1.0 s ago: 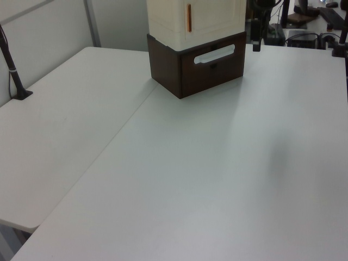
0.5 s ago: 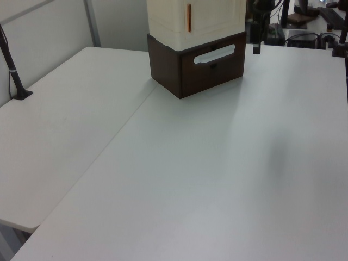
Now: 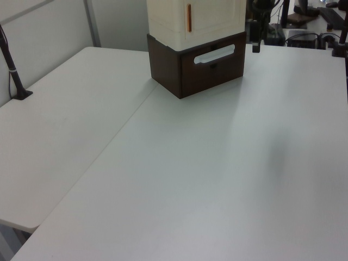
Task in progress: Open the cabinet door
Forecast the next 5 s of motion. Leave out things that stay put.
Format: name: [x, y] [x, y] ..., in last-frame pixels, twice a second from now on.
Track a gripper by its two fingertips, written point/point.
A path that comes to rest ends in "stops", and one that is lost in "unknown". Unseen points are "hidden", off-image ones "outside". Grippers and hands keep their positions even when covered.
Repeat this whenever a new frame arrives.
gripper: [264, 40]/[257, 52] [245, 26]/[229, 36] [221, 12]/[201, 20] [213, 2]/[194, 7] [203, 13]/[186, 17] [199, 10]/[183, 15] [195, 10]/[182, 13] [192, 11]/[185, 13] [190, 12]/[187, 13] [191, 13]/[188, 14] [204, 20]/[197, 21]

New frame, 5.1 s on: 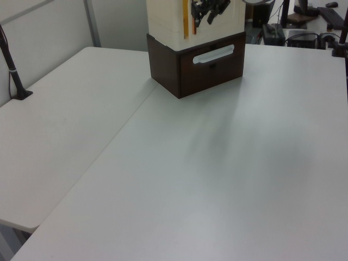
cream cabinet door with copper handle: [214, 15] [214, 15] [214, 15] [214, 15] [214, 15] [214, 15] [216, 15] [224, 17] [242, 18] [259, 16] [266, 13]
gripper: [208, 23]/[197, 25] [222, 16]/[202, 21] outside outside outside outside outside outside/[198, 6] [228, 3]/[217, 14] [245, 1]/[235, 12] [265, 8]/[255, 19]

